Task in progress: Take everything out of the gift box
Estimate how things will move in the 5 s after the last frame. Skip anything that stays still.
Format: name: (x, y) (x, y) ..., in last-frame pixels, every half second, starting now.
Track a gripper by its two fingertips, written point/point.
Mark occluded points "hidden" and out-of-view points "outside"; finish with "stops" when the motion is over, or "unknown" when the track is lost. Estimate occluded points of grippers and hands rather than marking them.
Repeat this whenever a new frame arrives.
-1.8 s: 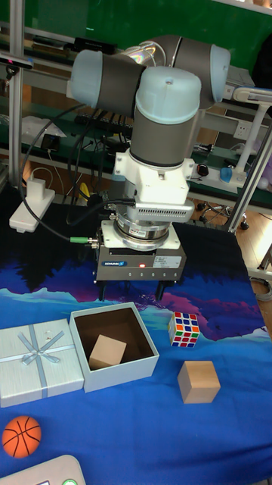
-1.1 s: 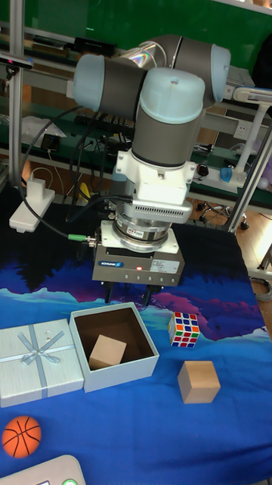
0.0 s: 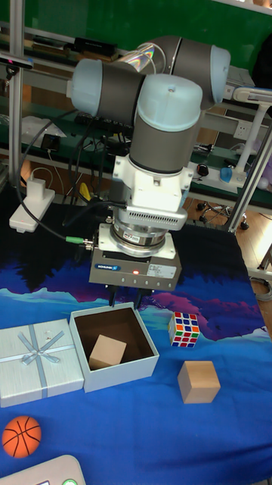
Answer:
robot gripper: (111, 306)/(137, 308) (106, 315)/(136, 319) (100, 325)/(135, 331) (98, 333)/(134, 340) (98, 340)/(133, 348) (94, 338)/(133, 346) (90, 336)/(134, 343) (87, 340)/(132, 349) (85, 344)/(129, 354) (85, 347)/(126, 358) (87, 351)/(123, 360)

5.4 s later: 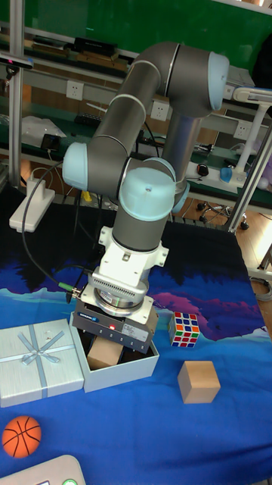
wooden cube: (105, 357) (108, 350) (133, 329) (159, 306) (178, 291) (171, 295) (165, 300) (159, 305) (159, 313) stops
robot gripper: (89, 354)/(119, 362) (92, 346)/(123, 356) (117, 322)/(149, 331) (144, 298)/(176, 306) (164, 283)/(195, 291) (157, 288)/(187, 295) (151, 293)/(180, 300) (146, 299)/(175, 304) (149, 304)/(180, 308) (141, 304)/(170, 307) (134, 303)/(160, 306)

